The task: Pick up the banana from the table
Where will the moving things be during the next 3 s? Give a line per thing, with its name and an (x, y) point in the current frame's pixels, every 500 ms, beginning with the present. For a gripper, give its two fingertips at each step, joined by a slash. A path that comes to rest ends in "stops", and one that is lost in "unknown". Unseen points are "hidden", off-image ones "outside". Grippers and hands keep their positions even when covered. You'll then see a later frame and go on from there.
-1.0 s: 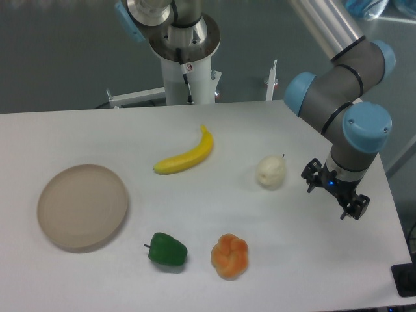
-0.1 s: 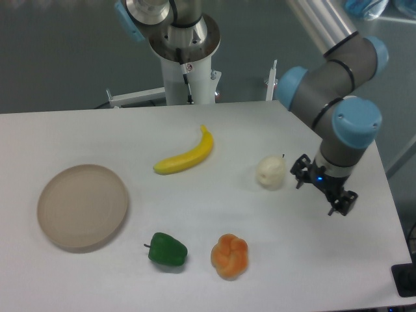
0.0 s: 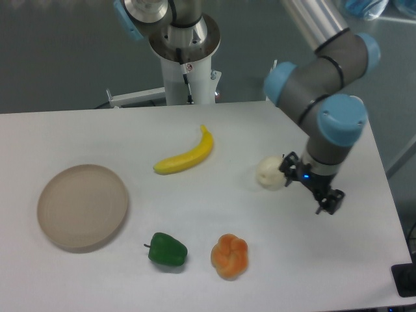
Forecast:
yellow banana: (188, 156) (188, 156) (188, 156) (188, 156) (184, 159) (200, 168) (237, 182)
gripper: (320, 211)/(291, 186) (234, 201)/(208, 176) (198, 169)/(177, 146) (189, 174)/(169, 151) (181, 167)/(175, 160) (190, 179)/(187, 176) (236, 188)/(233, 185)

